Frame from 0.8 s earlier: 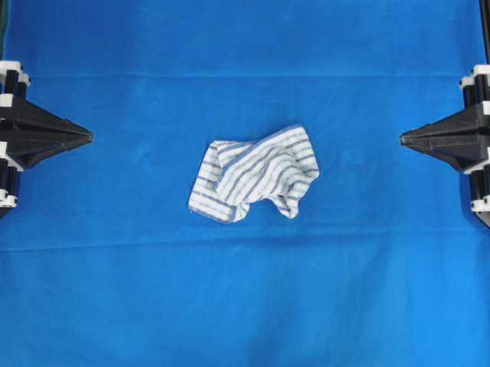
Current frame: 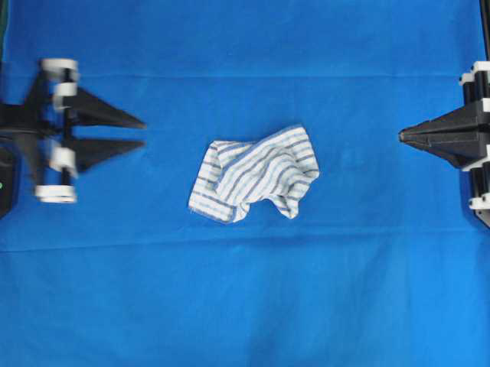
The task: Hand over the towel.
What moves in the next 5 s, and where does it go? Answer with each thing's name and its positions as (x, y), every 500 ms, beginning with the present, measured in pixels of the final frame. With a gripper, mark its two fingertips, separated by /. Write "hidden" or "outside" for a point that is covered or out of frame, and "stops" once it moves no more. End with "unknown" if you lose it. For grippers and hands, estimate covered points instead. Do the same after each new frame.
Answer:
blue-striped white towel: (255, 174) (255, 174) (255, 174) (248, 171) (240, 167) (239, 167) (238, 167) (225, 166) (209, 165) (218, 164) (257, 156)
left gripper: (145, 125)/(145, 144) (185, 142)/(186, 164) (225, 159)/(227, 183) (220, 151)/(222, 171) (215, 142)/(218, 159) (214, 141)/(217, 156) (214, 141)/(217, 156) (214, 141)/(217, 156) (215, 142)/(217, 157) (219, 133)/(219, 160) (194, 117)/(192, 164)
right gripper: (399, 134)/(399, 138) (394, 136)/(394, 141) (389, 139)/(389, 144) (386, 140)/(386, 145) (383, 141)/(383, 146) (341, 142)/(341, 160) (288, 143)/(287, 178) (243, 143)/(240, 192) (231, 151)/(226, 186) (243, 155)/(239, 177) (287, 148)/(282, 171)

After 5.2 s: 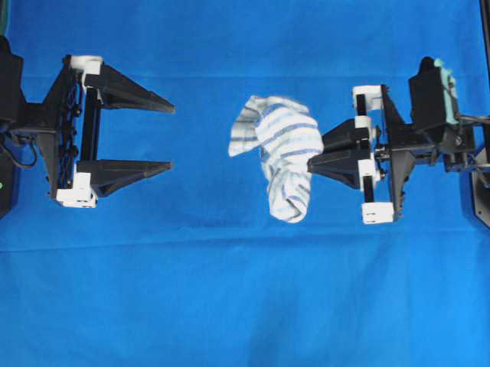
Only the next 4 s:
blue-striped white towel: (281, 151) (260, 138) (256, 146) (250, 153) (238, 159) (230, 163) stops
left gripper: (175, 109)/(172, 165) (175, 106)/(172, 163) (175, 107)/(173, 163) (175, 108)/(173, 164) (175, 108)/(173, 164) (175, 108)/(173, 164) (162, 111)/(160, 165) (101, 117)/(98, 168) (64, 120)/(61, 171)
right gripper: (312, 144)/(308, 167) (279, 133)/(273, 149) (268, 137)/(264, 153) (264, 136)/(260, 154) (284, 114)/(280, 145) (305, 99)/(301, 139) (335, 98)/(332, 138) (389, 107)/(387, 146) (420, 113)/(419, 151)

